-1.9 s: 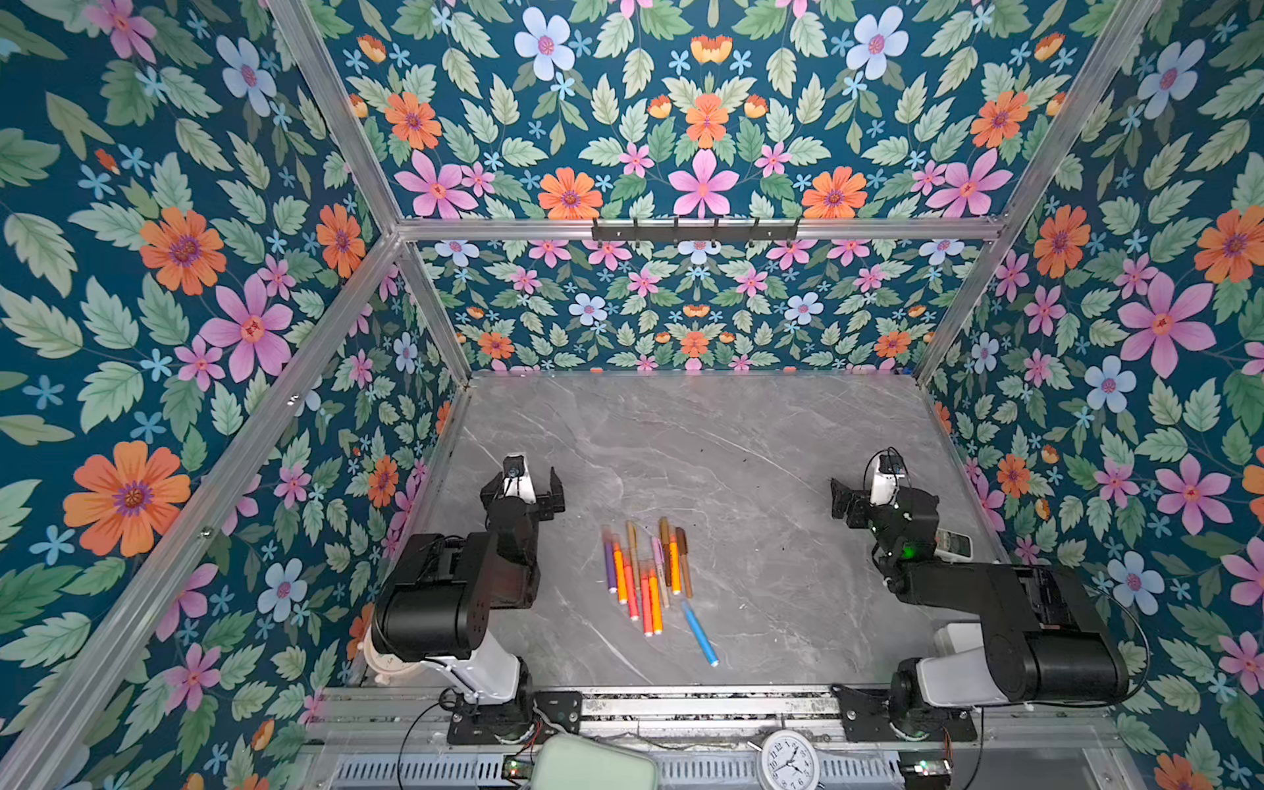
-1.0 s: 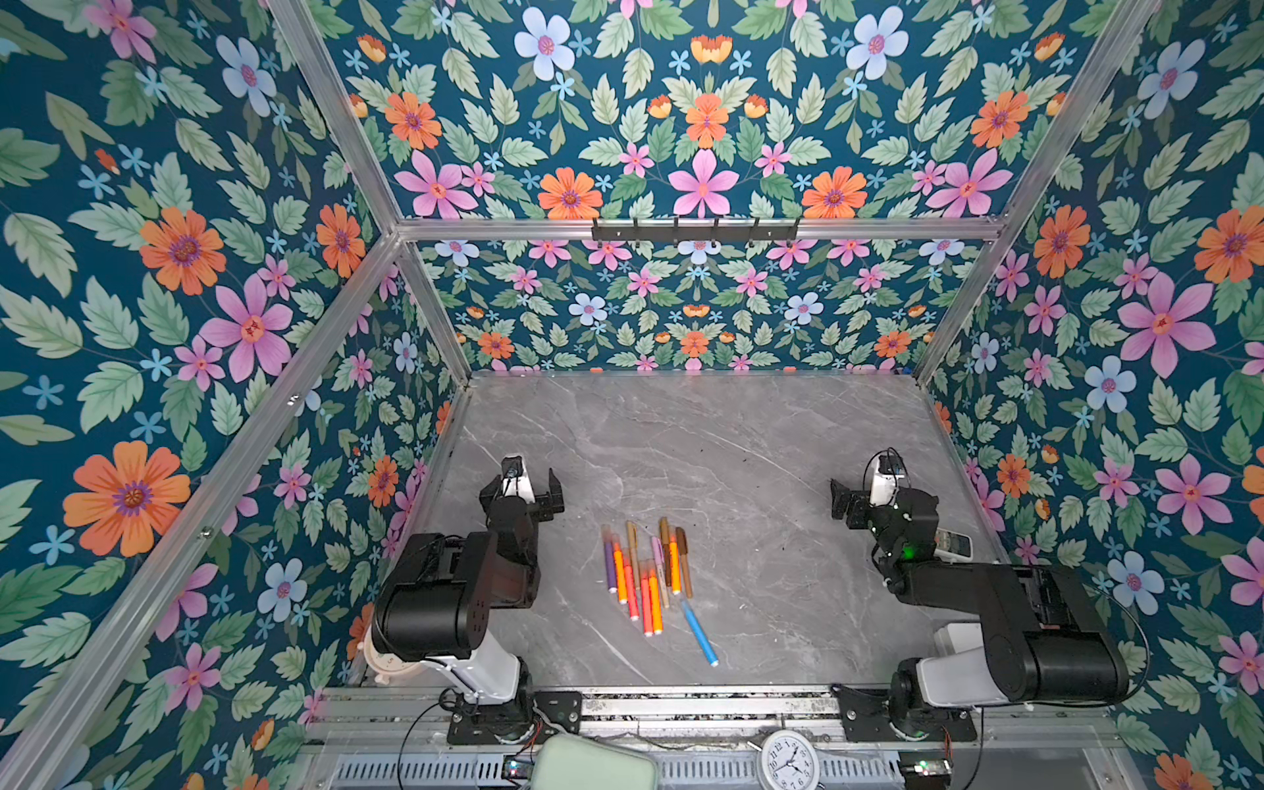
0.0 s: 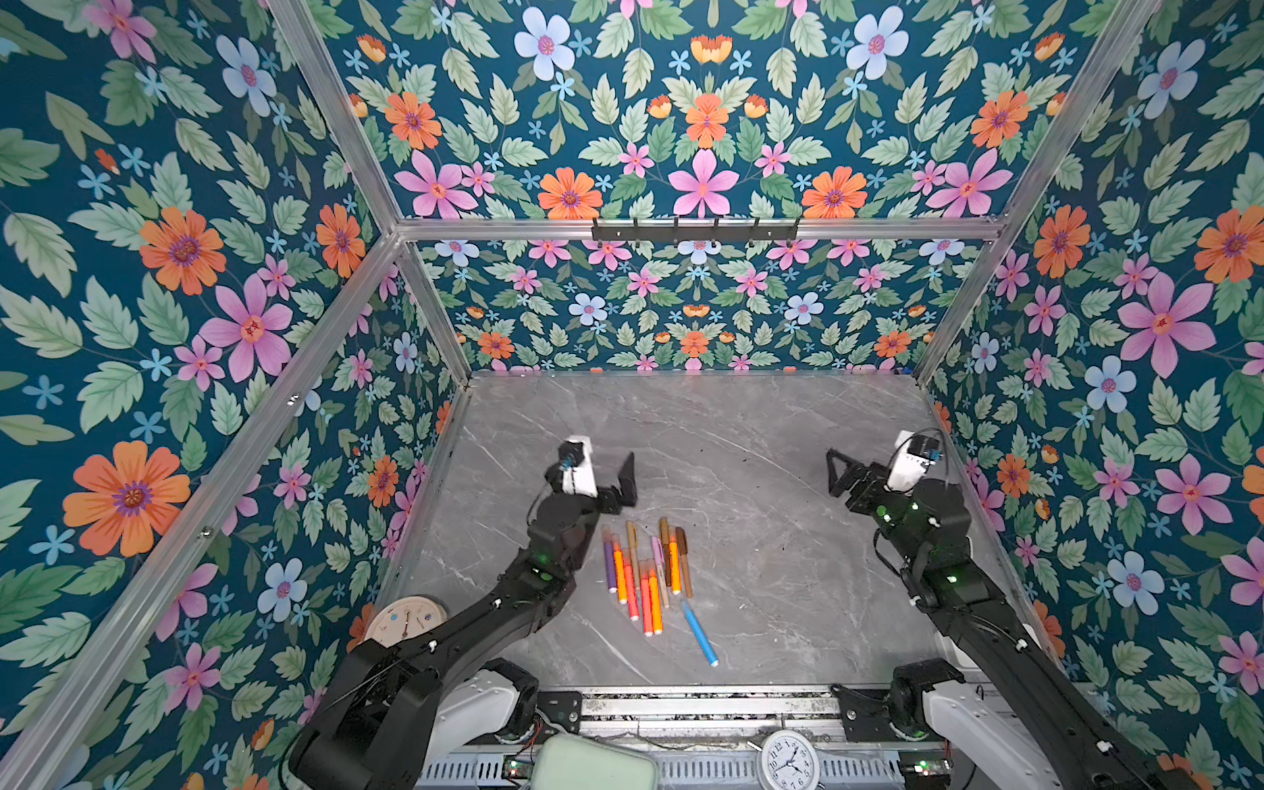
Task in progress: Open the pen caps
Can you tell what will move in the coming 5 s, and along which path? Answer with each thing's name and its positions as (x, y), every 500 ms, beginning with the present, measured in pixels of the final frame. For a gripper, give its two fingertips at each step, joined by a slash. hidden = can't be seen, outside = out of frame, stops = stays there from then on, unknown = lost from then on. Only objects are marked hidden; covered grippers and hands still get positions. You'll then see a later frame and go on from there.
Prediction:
blue pen: (701, 634) (701, 634) (701, 634) (701, 634) hidden (733, 585) (727, 582) (719, 578) stops
translucent blue pen cap: (687, 610) (687, 610) hidden hidden hidden (721, 561) (713, 558) (707, 555) stops
robot's left gripper: (577, 451)/(626, 454) (591, 469)/(638, 474) (560, 479)/(610, 476) (556, 480)/(607, 475) (577, 477)/(625, 476) (635, 501)/(673, 494) (669, 526)/(700, 517) (685, 539)/(705, 534) (700, 541)/(711, 538) stops
robot's right gripper: (827, 453)/(866, 464) (704, 613)/(736, 593) (693, 631)/(713, 618) (694, 641)/(707, 633) (707, 636)/(710, 634) (735, 602)/(739, 601) (730, 601)/(734, 599) (714, 587)/(717, 585) stops

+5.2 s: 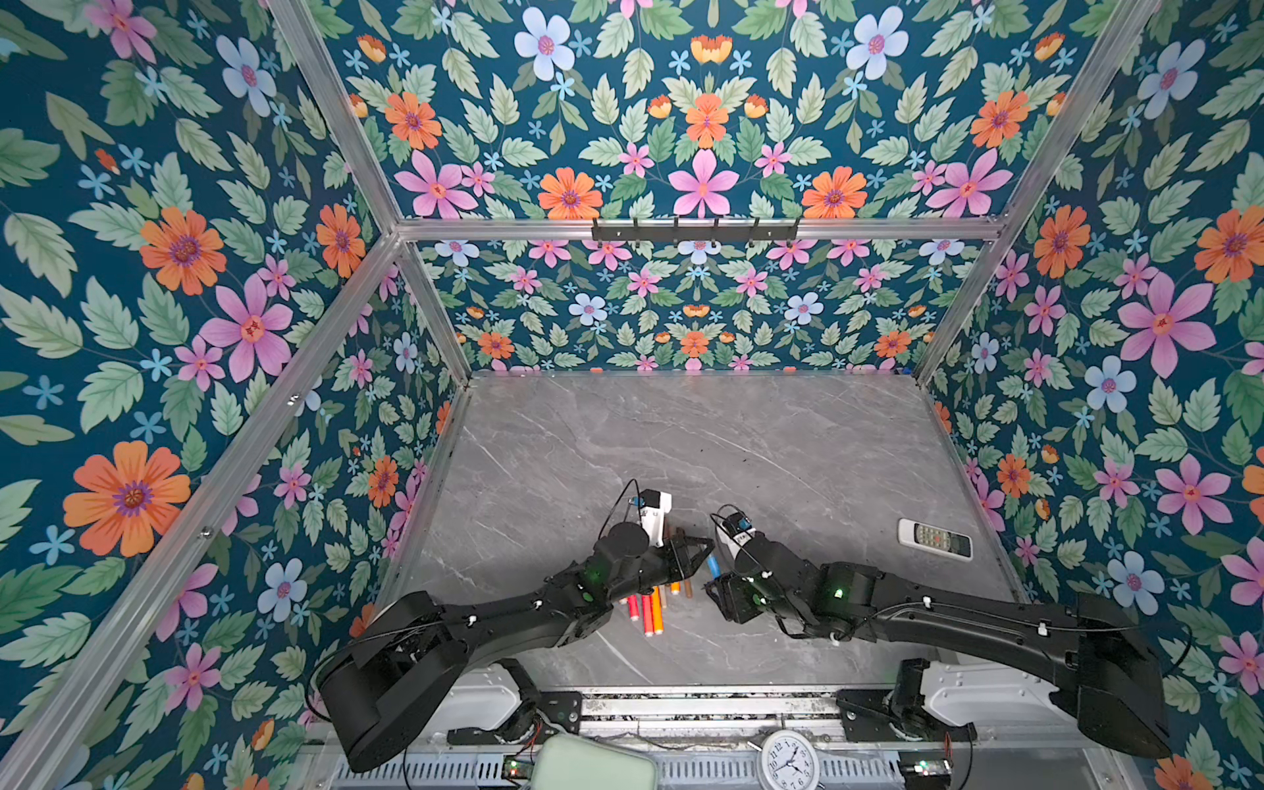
blue pen: (717, 575) (721, 577) (720, 573) (715, 568) (702, 562) (700, 576) (738, 563) (778, 547) (797, 548) (806, 547) (813, 540)
translucent blue pen cap: (709, 547) (711, 547) (712, 544) (707, 539) (692, 531) (664, 500) hidden hidden hidden hidden hidden
robot's left gripper: (708, 544)/(711, 543) (710, 540)/(714, 540) (713, 537)/(716, 536) (706, 530)/(710, 529) (688, 520)/(691, 519) (661, 488)/(664, 486) (629, 459)/(633, 458) (600, 489)/(605, 489) (590, 501)/(595, 501) stops
robot's right gripper: (707, 589)/(734, 576) (706, 596)/(723, 587) (713, 589)/(718, 586) (708, 585)/(713, 583) (696, 578)/(701, 576) (702, 602)/(706, 600) (725, 589)/(730, 588) (776, 561)/(781, 561) (791, 572)/(796, 572) (799, 571)/(805, 571) (801, 566)/(807, 567)

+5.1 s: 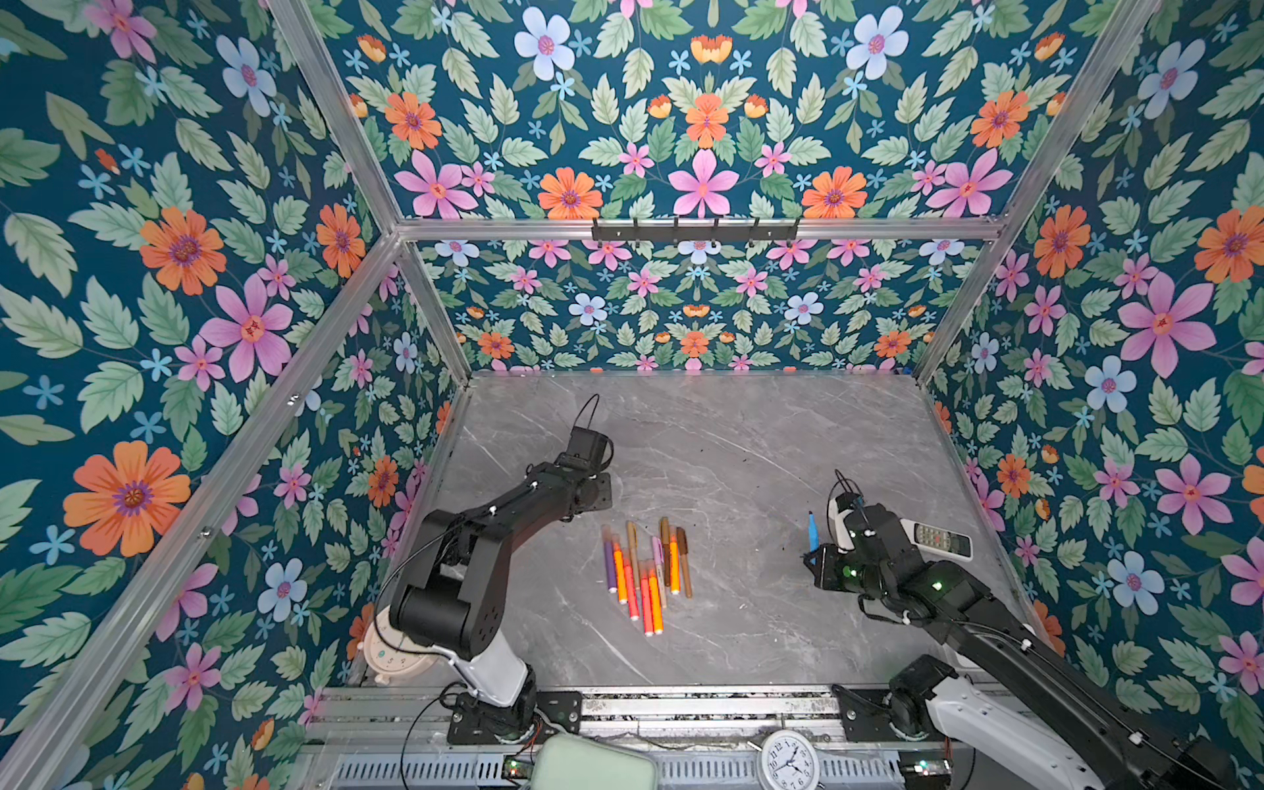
blue pen: (814, 539) (835, 502) stops
robot's left gripper: (581, 496)/(598, 494) (556, 454)/(585, 453) (545, 494)/(576, 498) (547, 496)/(577, 501) (547, 495)/(578, 499) (530, 494)/(582, 497) (522, 495)/(575, 493) (526, 495)/(574, 494) stops
robot's right gripper: (805, 560)/(811, 560) (830, 507)/(835, 509) (830, 504)/(836, 507) (826, 507)/(845, 513) (816, 491)/(839, 497) (713, 555)/(734, 549) (686, 571)/(699, 566) (675, 575)/(685, 572) stops

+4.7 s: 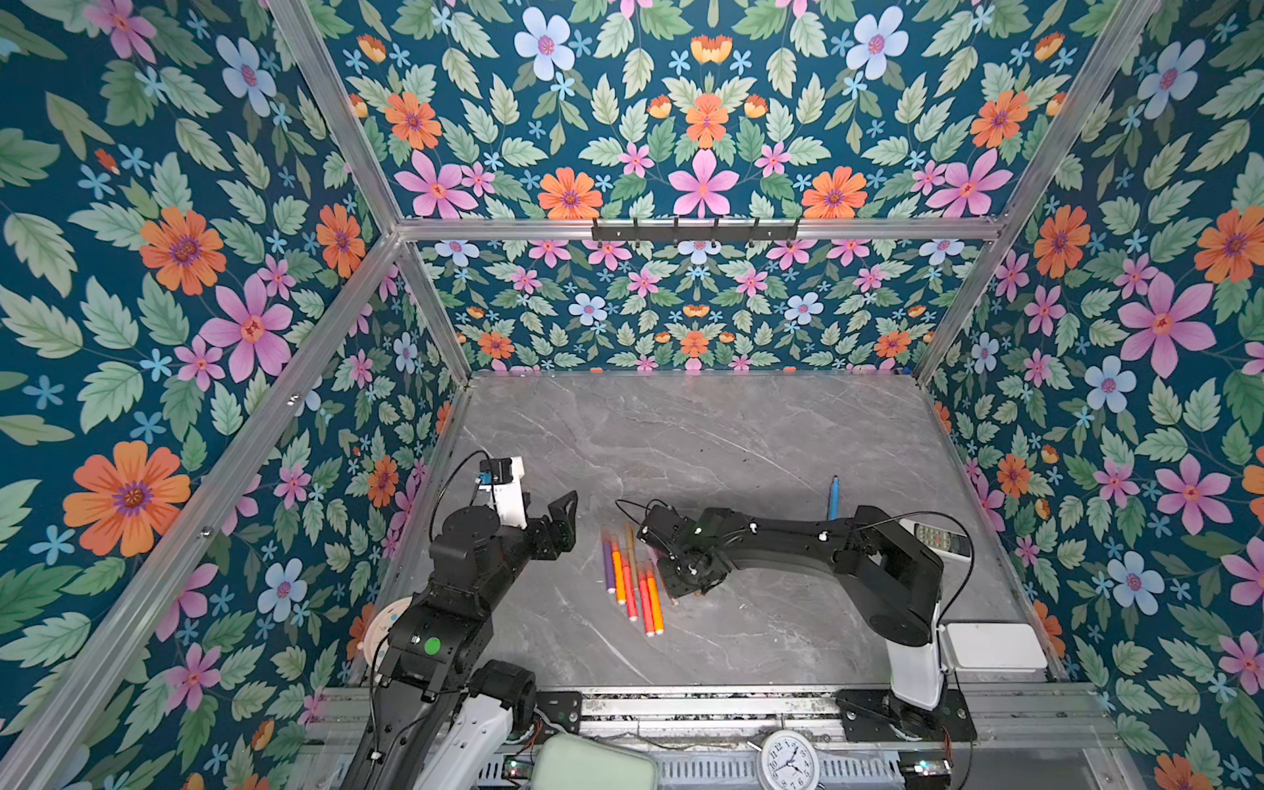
robot's left gripper: (532, 495)/(576, 495) (533, 495)/(576, 495) (568, 501)/(602, 497) (643, 504)/(667, 498) (687, 512)/(712, 508) (689, 514)/(714, 511) (701, 524)/(721, 523) (709, 528)/(722, 527) (722, 526)/(723, 526) stops
robot's right gripper: (679, 582)/(685, 579) (684, 570)/(688, 568) (716, 570)/(720, 569) (748, 583)/(753, 581) (738, 585)/(742, 583) (741, 599)/(745, 597) (729, 586)/(733, 585) stops

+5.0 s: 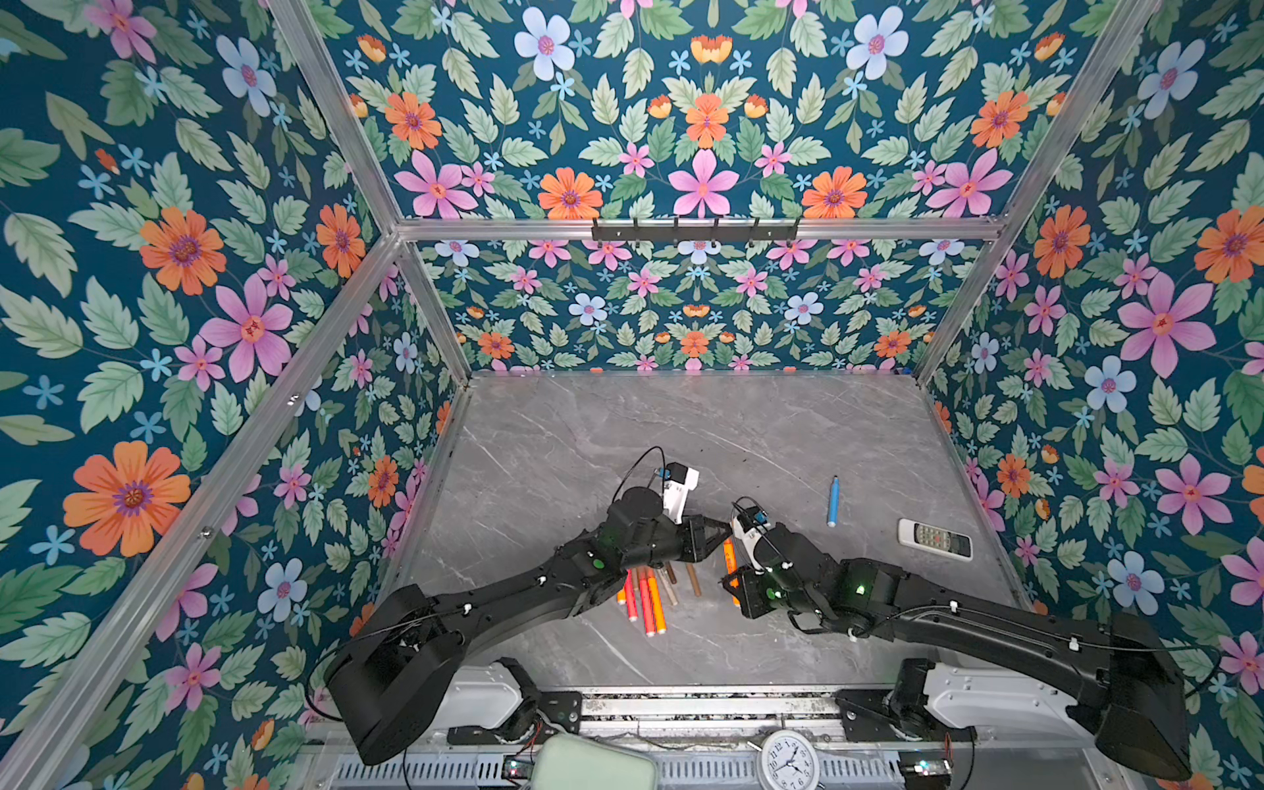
orange pen: (733, 571) (731, 579) (758, 567) (758, 561) (758, 559) (758, 559) (757, 559) (756, 557) (756, 547) (756, 538) (756, 536)
translucent orange pen cap: (727, 535) (695, 478) hidden hidden hidden hidden hidden hidden hidden hidden (600, 513)
robot's left gripper: (728, 527)/(730, 527) (692, 467)/(695, 467) (609, 470)/(613, 470) (559, 510)/(563, 509) (565, 504)/(569, 504) (576, 499)/(580, 498) (578, 500)/(582, 499) stops
robot's right gripper: (725, 583)/(730, 582) (725, 595)/(730, 594) (751, 586)/(757, 585) (753, 582)/(759, 581) (753, 580)/(759, 579) (751, 581)/(757, 580) (751, 581)/(757, 580) (752, 582)/(758, 580) (750, 577)/(755, 576) (750, 558)/(756, 557) (752, 560)/(757, 559)

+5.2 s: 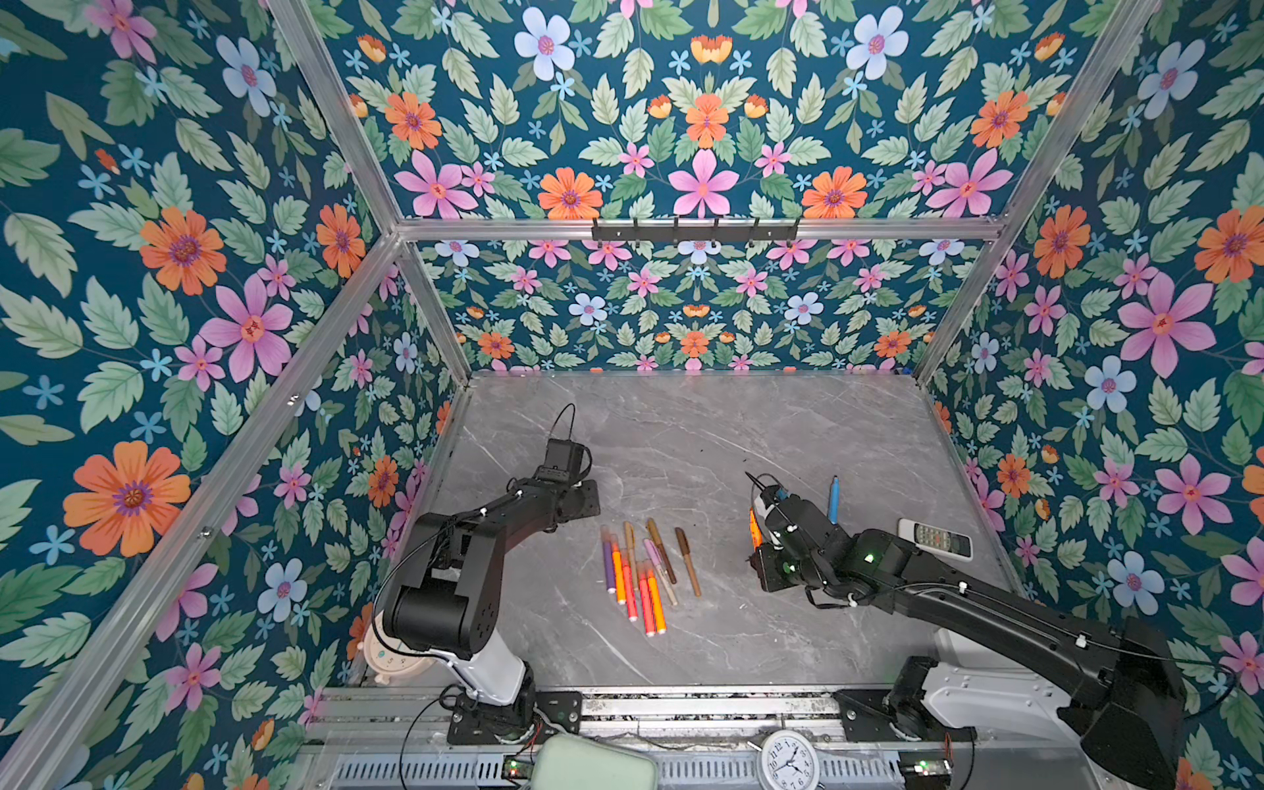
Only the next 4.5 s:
orange pen: (756, 537) (761, 539) (836, 512) (862, 504) (851, 505) stops
robot's left gripper: (570, 504)/(592, 500) (567, 501)/(594, 497) (590, 465)/(613, 461) (575, 488)/(600, 492) (576, 496)/(602, 500) (578, 496)/(604, 500) (580, 497)/(605, 500) (579, 497)/(604, 500) (568, 494)/(595, 497) (553, 491)/(581, 494)
robot's right gripper: (752, 561)/(758, 560) (753, 563)/(758, 562) (832, 521)/(838, 523) (854, 499)/(860, 501) (844, 514)/(849, 516) (843, 516)/(853, 519) (845, 508)/(857, 512) (758, 523)/(772, 521) (660, 579)/(673, 572) (655, 611)/(668, 604)

